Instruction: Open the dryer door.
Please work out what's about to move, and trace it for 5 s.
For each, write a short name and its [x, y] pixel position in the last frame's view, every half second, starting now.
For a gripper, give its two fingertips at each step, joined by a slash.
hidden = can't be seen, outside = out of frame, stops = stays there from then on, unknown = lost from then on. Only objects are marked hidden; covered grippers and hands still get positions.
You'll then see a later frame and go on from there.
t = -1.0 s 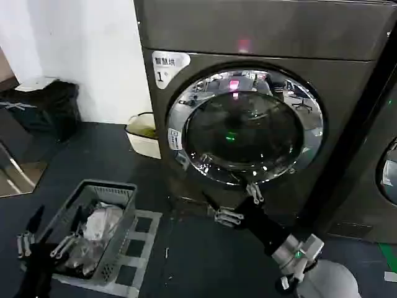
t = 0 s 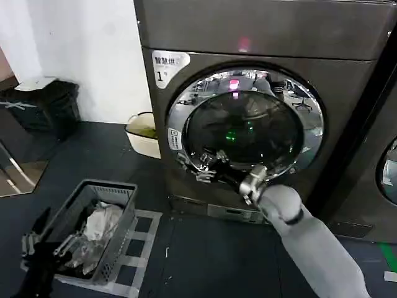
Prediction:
round dryer door with chrome rim: [245, 128] [245, 128] [244, 129] [246, 144] [249, 158] [257, 174] [271, 189] [334, 201] [375, 201] [383, 190] [384, 185]
left gripper: [49, 207]/[86, 209] [52, 210]/[88, 210] [55, 204]/[91, 206] [85, 187]/[113, 191] [115, 169]/[135, 176] [175, 166]/[187, 181] [224, 183]/[234, 207] [288, 208]/[301, 239] [343, 208]/[361, 238] [353, 180]/[373, 204] [323, 156]/[344, 176]
right gripper: [182, 164]/[203, 148] [167, 158]/[187, 141] [163, 157]/[181, 138] [184, 198]/[193, 172] [205, 238]/[206, 206] [259, 259]/[258, 216] outside outside outside outside outside

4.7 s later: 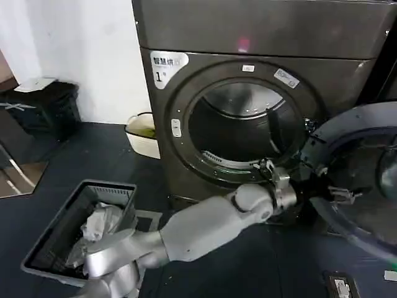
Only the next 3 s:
left gripper: [351, 166]/[372, 189] [304, 149]/[326, 168] [233, 157]/[251, 177] [146, 183]/[159, 204] [118, 197]/[125, 219] [105, 208]/[106, 230] [91, 218]/[86, 241]

